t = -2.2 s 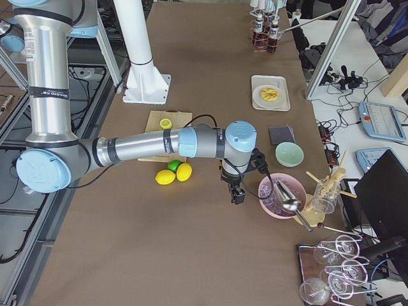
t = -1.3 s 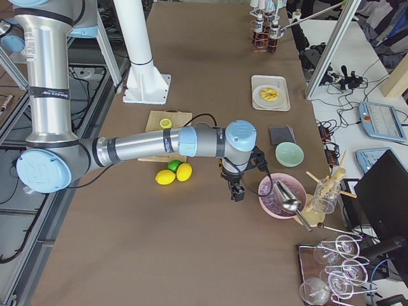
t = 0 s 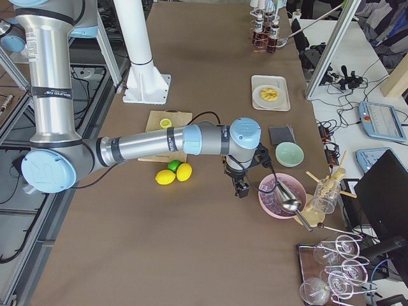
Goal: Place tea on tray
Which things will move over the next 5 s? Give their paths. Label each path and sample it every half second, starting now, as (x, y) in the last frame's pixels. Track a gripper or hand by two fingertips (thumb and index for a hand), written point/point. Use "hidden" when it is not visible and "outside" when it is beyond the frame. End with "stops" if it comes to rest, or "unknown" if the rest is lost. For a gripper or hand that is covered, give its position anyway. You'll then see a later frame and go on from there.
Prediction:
long reacher stick: (314, 22) (316, 21) (331, 33) (352, 51) (350, 52) stops
human hand: outside outside outside (359, 26)/(354, 32) (357, 24)/(354, 29) (358, 23)/(356, 27) (368, 30)/(366, 34) (364, 27)/(362, 30) (360, 24)/(357, 27) (358, 23)/(356, 27) (361, 26)/(359, 30)
robot's left gripper: outside outside outside outside outside outside outside (245, 1)/(245, 6) (255, 6)/(255, 12) (258, 14)/(258, 19) (259, 18)/(259, 22)
robot's right gripper: (227, 174)/(237, 194) (227, 174)/(238, 194) (227, 174)/(237, 194) (227, 174)/(237, 194) (227, 173)/(238, 193) (227, 173)/(237, 193) (224, 173)/(234, 193) (219, 172)/(230, 192) stops

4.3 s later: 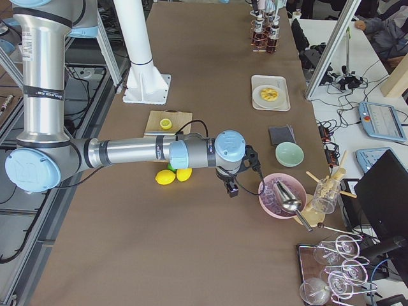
tea bottle with white cap: (258, 30) (258, 28) (259, 27) (260, 24) (259, 11) (246, 25) (234, 41) (225, 58) (217, 73) (215, 74) (213, 76)
human hand: (357, 22)/(354, 25) (360, 25)/(358, 29) (363, 28)/(361, 32) (366, 31)/(365, 34) (367, 32)/(365, 35) (366, 32)/(365, 35) (367, 33)/(366, 37) (372, 39)/(370, 43) (375, 44)/(373, 48) outside outside
robot's left gripper: (257, 11)/(257, 17) (259, 16)/(259, 22) (260, 19)/(260, 21) (263, 12)/(263, 14) outside (248, 3)/(248, 5) (235, 29)/(235, 31) (220, 48)/(221, 51) (216, 59)/(216, 62) (212, 62)/(212, 65) (211, 62)/(211, 67)

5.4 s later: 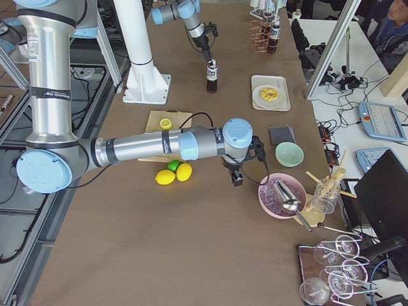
tea bottle with white cap: (212, 77) (212, 77) (212, 77) (212, 77) (212, 77) (212, 77) (220, 73) (233, 67) (247, 63) (263, 67) (271, 69)
robot's left gripper: (210, 59)/(211, 66) (217, 46)/(217, 55) (230, 29)/(229, 38) (242, 20)/(239, 28) (244, 16)/(241, 23) (243, 16)/(239, 23) (243, 16)/(239, 23) (242, 13)/(238, 19) outside/(237, 5) outside outside
robot's right gripper: (226, 162)/(234, 182) (240, 122)/(246, 140) (237, 79)/(240, 93) (216, 59)/(217, 71) (211, 55)/(211, 66) (212, 59)/(213, 68) (213, 62)/(213, 66) (231, 50)/(231, 53) (259, 47)/(259, 51) (271, 52)/(272, 56) (273, 53)/(273, 57)

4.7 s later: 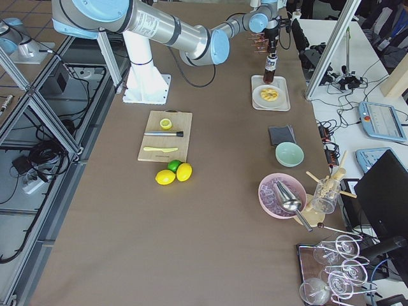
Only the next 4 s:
robot's right gripper: (273, 53)/(273, 57) (273, 53)/(273, 57) (271, 46)/(272, 55) (262, 45)/(263, 55) (254, 72)/(257, 84) (250, 119)/(258, 134) (242, 168)/(252, 187) (225, 190)/(234, 212) (223, 189)/(231, 211)

